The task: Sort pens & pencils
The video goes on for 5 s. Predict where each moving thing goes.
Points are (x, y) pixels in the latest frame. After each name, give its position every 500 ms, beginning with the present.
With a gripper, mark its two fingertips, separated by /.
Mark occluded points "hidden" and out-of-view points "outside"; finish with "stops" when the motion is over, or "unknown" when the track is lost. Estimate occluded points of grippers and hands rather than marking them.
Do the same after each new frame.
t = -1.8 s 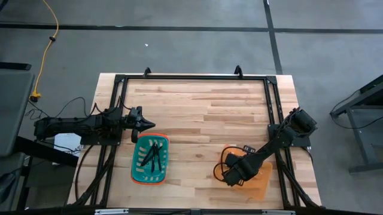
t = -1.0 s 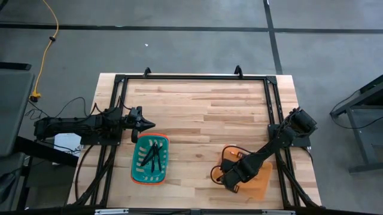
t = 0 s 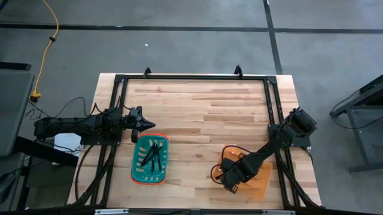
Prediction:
robot's right gripper: (233, 178)/(234, 174) (229, 170)/(230, 168) (215, 152)/(215, 152) (212, 140)/(212, 140) (215, 130)/(215, 130) (226, 126)/(226, 126) (239, 124)/(239, 124) (253, 121)/(253, 121) (254, 110)/(254, 110) (247, 116)/(247, 116) (242, 123)/(242, 123)

